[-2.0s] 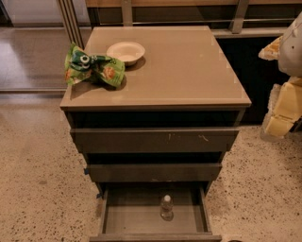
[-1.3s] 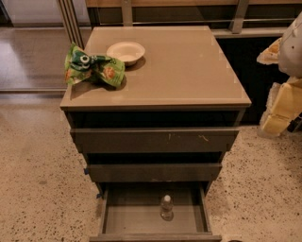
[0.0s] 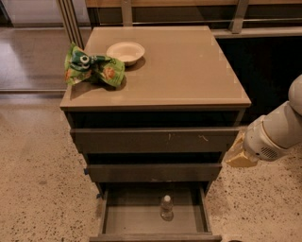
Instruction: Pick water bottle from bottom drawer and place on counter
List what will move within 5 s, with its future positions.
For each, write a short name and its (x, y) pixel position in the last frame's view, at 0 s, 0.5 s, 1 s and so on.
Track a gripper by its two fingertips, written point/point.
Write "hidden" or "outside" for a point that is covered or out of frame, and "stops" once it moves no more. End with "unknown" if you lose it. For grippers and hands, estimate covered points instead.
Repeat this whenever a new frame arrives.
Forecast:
robot gripper: (226, 163)/(226, 154) (219, 173)/(219, 166) (211, 183)/(211, 178) (205, 180)/(205, 176) (202, 186)/(203, 181) (197, 196)/(197, 193) (191, 207)/(191, 204) (188, 212)/(189, 208) (186, 216)/(186, 212) (183, 219)/(184, 210) (180, 227)/(184, 202)

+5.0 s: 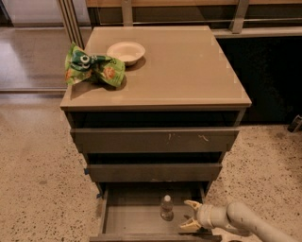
clear plastic water bottle: (167, 207) (167, 207) (167, 207) (166, 207) (165, 207) (164, 207) (162, 207) (160, 204) (156, 192) (152, 184) (150, 182)
robot gripper: (180, 227)/(184, 202) (176, 228)/(182, 196) (172, 229)/(179, 190) (167, 225)/(172, 189) (158, 217)/(161, 192) (158, 215)/(160, 194) (157, 212)/(159, 197) (155, 209)/(158, 193) (149, 198)/(155, 181) (145, 190)/(152, 172) (143, 188)/(150, 169)

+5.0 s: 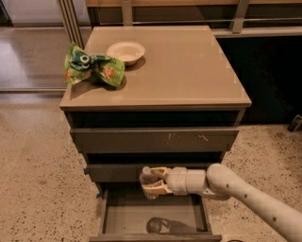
clear plastic water bottle: (150, 182) (145, 174) (144, 171) (143, 160) (140, 129) (143, 125) (154, 114) (162, 96) (168, 77) (173, 65) (175, 68)
robot gripper: (143, 188)/(150, 169) (138, 181)/(145, 157) (137, 179)/(142, 152) (135, 168)/(141, 141) (131, 138)/(139, 109) (134, 133)/(143, 105) (144, 121)/(158, 95) (153, 101)/(169, 77) (159, 81)/(175, 58) (164, 68)/(180, 48) (165, 70)/(183, 53)

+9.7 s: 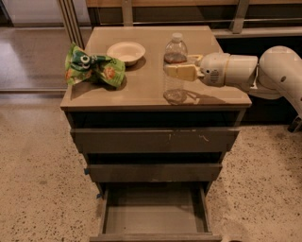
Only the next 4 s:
clear plastic water bottle: (175, 69) (174, 68) (174, 66) (174, 63) (174, 59) (174, 60) (174, 68) stops
robot gripper: (165, 70)/(183, 57) (165, 68)/(182, 56) (164, 67)/(182, 54) (164, 63)/(182, 50) (165, 59)/(183, 45) (165, 61)/(183, 47) (165, 69)/(182, 55) stops

